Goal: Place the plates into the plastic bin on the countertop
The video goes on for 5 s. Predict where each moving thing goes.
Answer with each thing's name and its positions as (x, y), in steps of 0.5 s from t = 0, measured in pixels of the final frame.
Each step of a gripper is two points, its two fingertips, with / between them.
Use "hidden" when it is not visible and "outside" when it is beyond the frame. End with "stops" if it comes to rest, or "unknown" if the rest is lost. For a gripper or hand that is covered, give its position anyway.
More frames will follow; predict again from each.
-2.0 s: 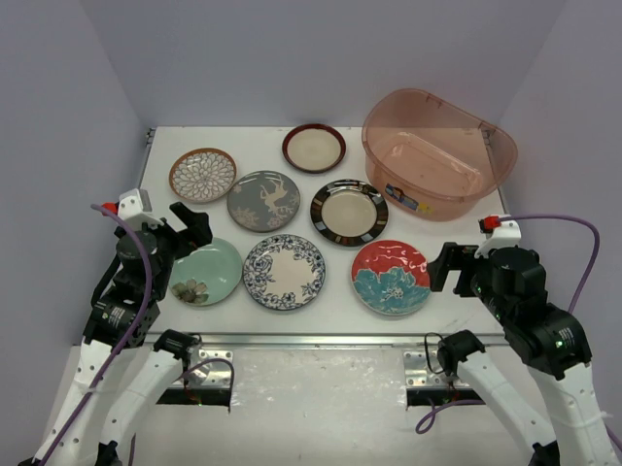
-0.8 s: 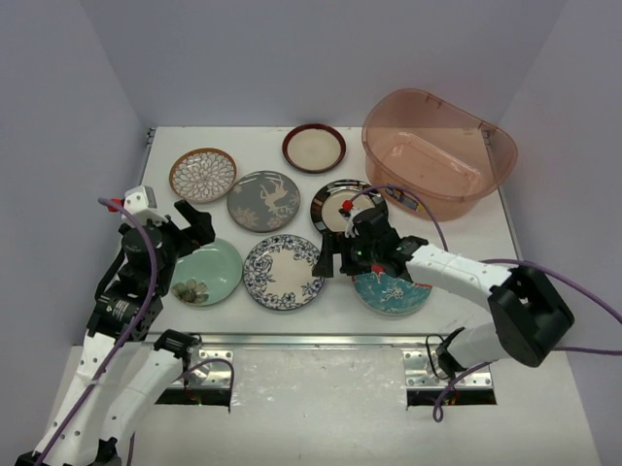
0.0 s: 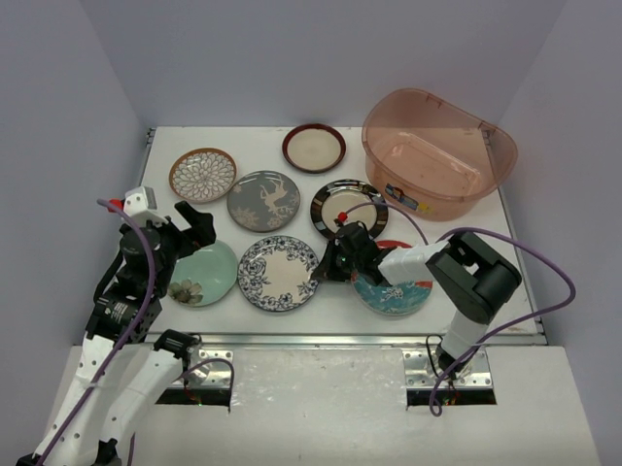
blue floral white plate: (279, 273) (289, 268) (338, 186) (396, 137) (422, 138) (416, 132) (408, 147) (406, 164) (406, 169) stops
robot's right gripper: (313, 276)/(314, 276) (319, 271)/(320, 271) (343, 239)/(343, 239) (435, 145)/(435, 145) (450, 154)/(450, 154) (439, 137)/(439, 137) (432, 149)/(432, 149) (415, 140)/(440, 158) (404, 95)/(430, 115) (300, 225)/(323, 232) (273, 236)/(297, 250)

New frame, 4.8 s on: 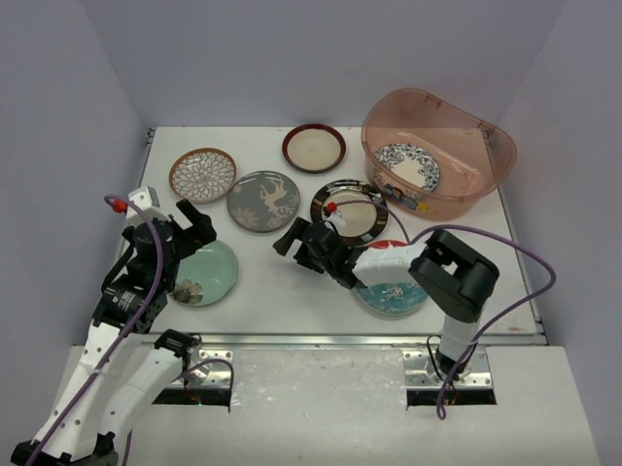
grey reindeer plate: (263, 201) (263, 201) (263, 202) (263, 215) (270, 200) (335, 157) (389, 142) (405, 153) (406, 158) (405, 162) (405, 166)
robot's right gripper: (276, 244)/(300, 256) (271, 212)/(285, 228) (284, 222)/(284, 222) (291, 230)/(291, 230) (295, 214)/(295, 214) (358, 167)/(358, 167) (449, 151)/(449, 151) (433, 159)/(433, 159) (424, 167)/(425, 168) (418, 167)/(425, 179) (411, 168)/(423, 187)

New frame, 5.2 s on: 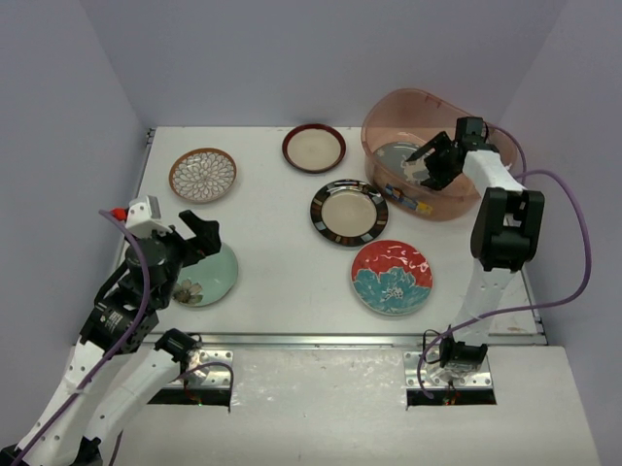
red and teal flower plate: (392, 278) (392, 278) (392, 278) (392, 278) (392, 278) (392, 278) (381, 279) (339, 282) (326, 285) (323, 279) (363, 168)
robot's left gripper: (179, 233)/(215, 223) (176, 234)/(211, 223) (156, 236)/(192, 218) (155, 239)/(191, 222) (205, 233)/(241, 229) (212, 235)/(247, 235) (207, 236)/(241, 238) (200, 235)/(234, 235) stops
robot's right gripper: (409, 161)/(422, 182) (363, 127)/(390, 141) (254, 253)/(276, 247) (257, 269)/(284, 266) (381, 257)/(410, 268) (422, 270)/(451, 288) (399, 275)/(412, 282) (354, 280)/(366, 285) (353, 288)/(353, 288) (353, 285)/(353, 285) (372, 201)/(372, 201)

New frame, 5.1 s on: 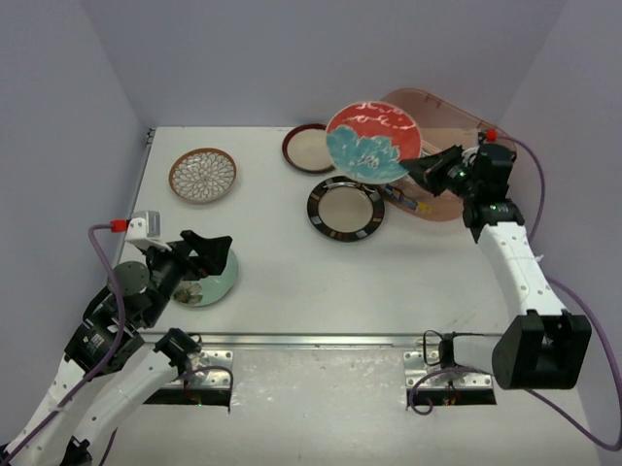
red and teal flower plate: (373, 142) (426, 136) (416, 153) (407, 161) stops
robot's right gripper: (403, 163)/(403, 163) (443, 153)/(443, 153) (435, 161)/(435, 161) (422, 163)/(428, 173) (409, 175)/(422, 191) (404, 168)/(425, 189) (380, 139)/(409, 156) (374, 251)/(395, 266) (361, 217)/(373, 232) (363, 232)/(363, 232) (356, 236)/(356, 236)

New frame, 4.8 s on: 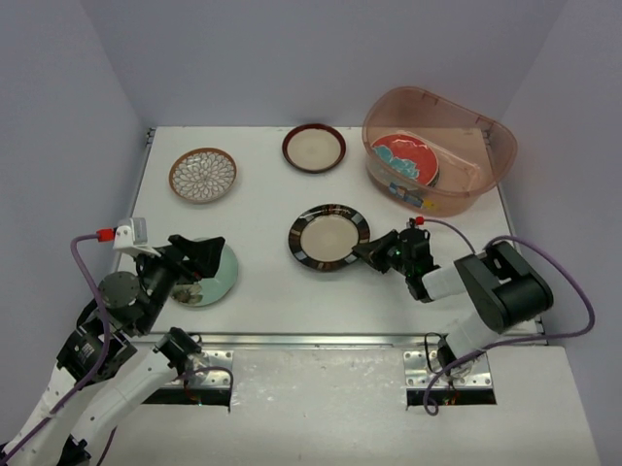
cream plate with dark striped rim: (329, 237) (388, 170) (417, 144) (419, 153) (407, 158) stops
mint green flower plate: (200, 272) (200, 272) (200, 272) (200, 272) (200, 272) (200, 272) (200, 272) (200, 272) (200, 272) (202, 271) (215, 264)
robot's left gripper: (190, 241)/(222, 238) (188, 241)/(219, 239) (187, 241)/(219, 239) (188, 241)/(219, 239) (189, 242)/(220, 240) (188, 242)/(220, 240) (189, 242)/(220, 240) (187, 241)/(219, 236) (159, 244)/(193, 231) stops
robot's right gripper: (354, 247)/(354, 247) (383, 193)/(383, 193) (446, 165)/(446, 165) (435, 161)/(435, 161) (417, 159)/(425, 174) (399, 166)/(417, 189) (390, 171)/(412, 190) (346, 137)/(376, 143) (266, 284)/(291, 278) (225, 263)/(236, 264) (228, 266)/(228, 266)

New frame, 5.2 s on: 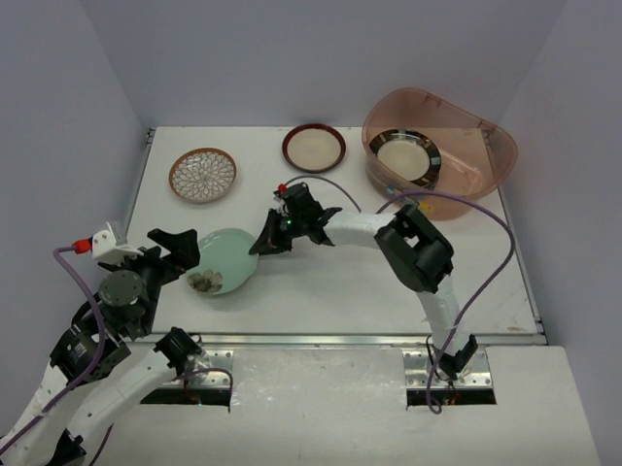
mint green flower plate: (222, 261) (346, 125) (387, 144) (410, 154) (406, 154) stops
cream plate with maroon rim: (314, 149) (314, 149) (314, 149) (314, 149) (314, 149) (314, 149) (314, 149) (314, 149) (314, 149) (312, 152) (304, 164)
robot's left gripper: (159, 245)/(193, 231) (160, 245)/(195, 232) (163, 243)/(197, 232) (166, 242)/(202, 231) (167, 242)/(202, 232) (197, 239)/(235, 229) (204, 212)/(229, 189) (270, 181)/(292, 165) (282, 160)/(293, 151) (290, 154)/(291, 153) (278, 181)/(278, 181)
robot's right gripper: (251, 251)/(251, 251) (389, 136)/(389, 136) (443, 158)/(443, 158) (428, 163)/(429, 165) (409, 159)/(426, 179) (398, 142)/(426, 158) (367, 200)/(397, 197) (374, 271)/(395, 265) (373, 292)/(392, 289) stops

